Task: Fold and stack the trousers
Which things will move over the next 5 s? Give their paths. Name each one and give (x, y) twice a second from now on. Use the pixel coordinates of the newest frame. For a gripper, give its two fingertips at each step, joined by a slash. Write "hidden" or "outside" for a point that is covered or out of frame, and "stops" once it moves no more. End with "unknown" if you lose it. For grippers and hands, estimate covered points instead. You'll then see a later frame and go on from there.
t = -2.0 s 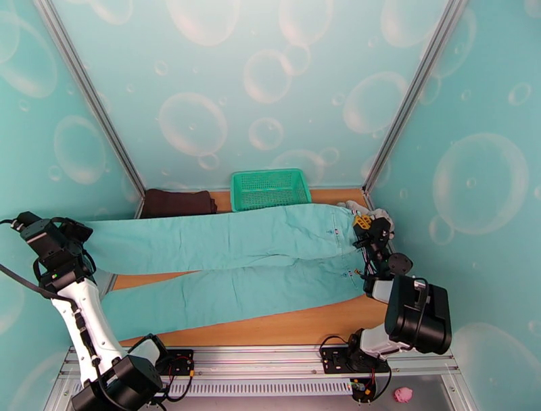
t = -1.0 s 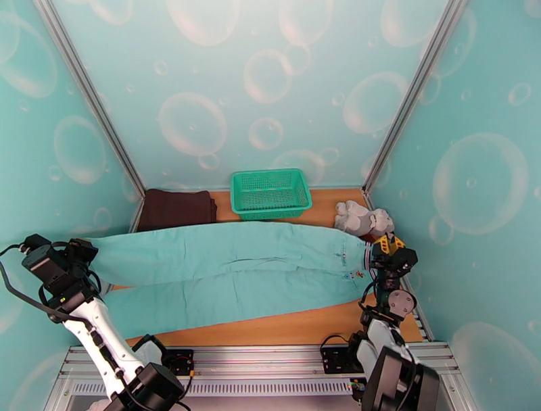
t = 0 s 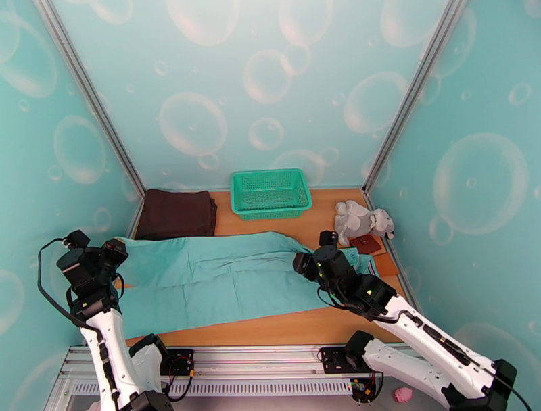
turquoise trousers: (238, 278) (238, 278) (238, 278) (238, 278) (236, 274) (233, 265) (232, 261) (232, 262) (233, 270) (237, 277) (238, 279)
left gripper: (121, 240)/(123, 243) (122, 240)/(124, 243) (123, 240)/(125, 243) (123, 240)/(125, 243) (106, 223)/(108, 226) (91, 209)/(92, 211) (84, 210)/(86, 212) (85, 220)/(86, 223) (89, 228)/(90, 231) (106, 231)/(108, 234) (103, 238)/(105, 240)
right gripper: (301, 266)/(311, 259) (307, 266)/(316, 259) (314, 266)/(321, 260) (321, 263)/(324, 260) (341, 236)/(344, 235) (345, 213)/(348, 211) (352, 205)/(355, 204) (356, 213)/(358, 212) (361, 224)/(363, 223) (369, 239)/(372, 238) (377, 257)/(380, 256)

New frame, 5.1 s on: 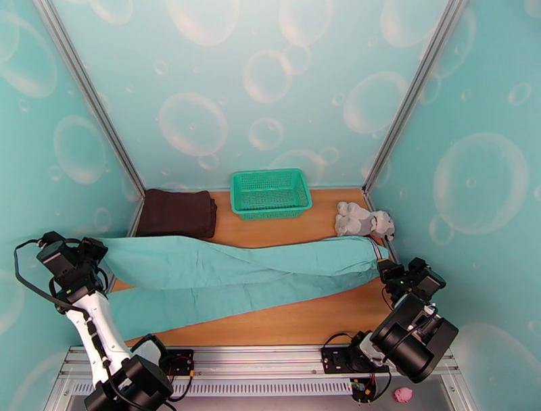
turquoise trousers: (238, 279) (239, 276) (240, 271) (240, 267) (240, 282) (250, 283) (256, 283) (256, 283) (256, 283) (256, 283) (252, 281)
left gripper: (101, 239)/(103, 242) (92, 231)/(94, 234) (84, 215)/(86, 217) (85, 201)/(87, 203) (99, 264)/(100, 266) (102, 285)/(103, 288) (109, 285)/(111, 294) (136, 269)/(144, 278) (147, 277)/(158, 281) (144, 289)/(151, 292) (141, 290)/(145, 292)
right gripper: (379, 260)/(381, 260) (381, 264)/(383, 263) (382, 267)/(385, 266) (383, 268)/(385, 267) (383, 271)/(386, 270) (385, 269)/(388, 268) (385, 257)/(391, 255) (355, 240)/(363, 234) (317, 238)/(321, 229) (271, 259)/(272, 250) (239, 275)/(238, 267)

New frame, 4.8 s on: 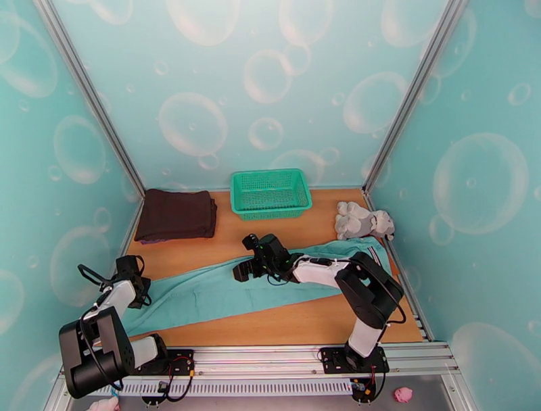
left gripper: (143, 295)/(146, 297) (144, 282)/(148, 284) (148, 268)/(155, 272) (151, 258)/(159, 263) (148, 262)/(156, 267) (147, 263)/(155, 268) (147, 263)/(155, 268) (147, 263)/(155, 268) (141, 264)/(149, 269) (136, 266)/(143, 271) (145, 268)/(153, 273)
right gripper: (238, 278)/(238, 270) (230, 278)/(231, 273) (214, 285)/(217, 285) (201, 290)/(207, 295) (204, 289)/(209, 294) (207, 289)/(211, 292) (208, 289)/(210, 291) (207, 288)/(210, 290) (206, 296)/(211, 300) (206, 304)/(213, 310) (222, 303)/(229, 309)

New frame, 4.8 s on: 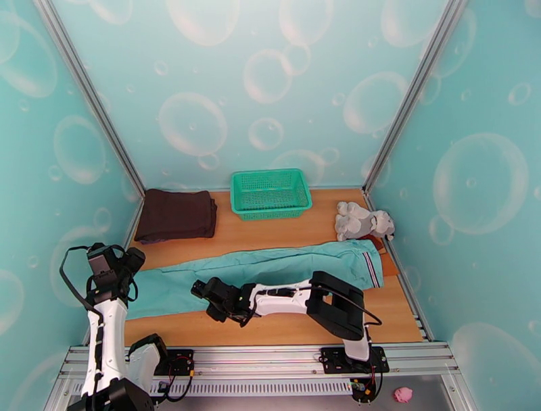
turquoise trousers: (248, 278) (248, 278) (248, 278) (248, 278) (248, 278) (248, 278) (247, 278) (247, 278) (247, 278) (247, 278) (235, 281)
left gripper: (134, 266)/(142, 271) (162, 270)/(170, 276) (170, 275)/(178, 280) (173, 280)/(181, 285) (174, 281)/(182, 286) (172, 281)/(180, 286) (171, 281)/(178, 286) (206, 268)/(210, 274) (241, 255)/(242, 262) (250, 269)/(250, 275) (239, 277)/(239, 283)
right gripper: (209, 311)/(216, 317) (241, 291)/(248, 297) (253, 287)/(259, 293) (259, 287)/(264, 293) (261, 288)/(264, 292) (262, 290)/(265, 293) (268, 304)/(270, 308) (280, 289)/(282, 287) (293, 273)/(294, 266) (298, 278)/(299, 271) (302, 279)/(303, 273)

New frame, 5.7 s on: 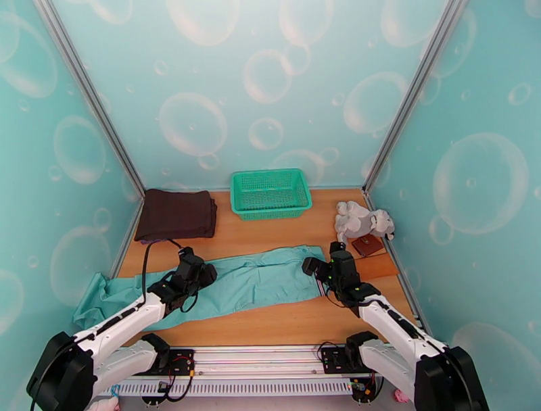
left gripper: (210, 277)/(210, 282) (229, 294)/(232, 295) (249, 312)/(254, 307) (259, 305)/(263, 302) (266, 299)/(269, 297) (259, 297)/(262, 295) (256, 301)/(259, 299) (256, 302)/(258, 300) (253, 302)/(259, 297) (229, 279)/(233, 280) (221, 264)/(222, 269)
right gripper: (306, 271)/(309, 264) (309, 272)/(311, 264) (311, 272)/(314, 264) (313, 269)/(314, 265) (309, 259)/(310, 255) (310, 250)/(310, 247) (312, 250)/(313, 246) (315, 254)/(316, 250) (312, 254)/(313, 247) (288, 260)/(289, 252) (278, 271)/(278, 265)

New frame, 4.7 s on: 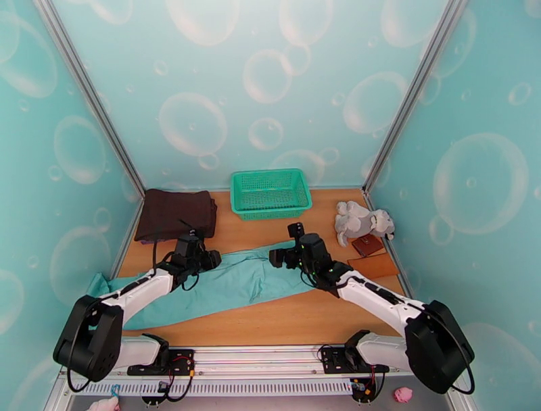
turquoise trousers: (211, 286) (211, 285) (215, 283) stops
left gripper: (213, 264)/(216, 271) (221, 264)/(222, 268) (216, 262)/(217, 266) (227, 256)/(229, 262) (234, 256)/(236, 261) (238, 254)/(240, 258) (236, 249)/(237, 252) (232, 250)/(235, 251) (244, 258)/(248, 256) (259, 268)/(262, 265) (262, 277)/(265, 273)
right gripper: (274, 265)/(274, 256) (282, 271)/(283, 267) (292, 266)/(293, 262) (292, 272)/(292, 267) (291, 272)/(291, 268) (291, 272)/(291, 268) (293, 272)/(293, 268) (296, 273)/(296, 269) (294, 275)/(294, 271) (297, 274)/(297, 270) (299, 273)/(299, 269)

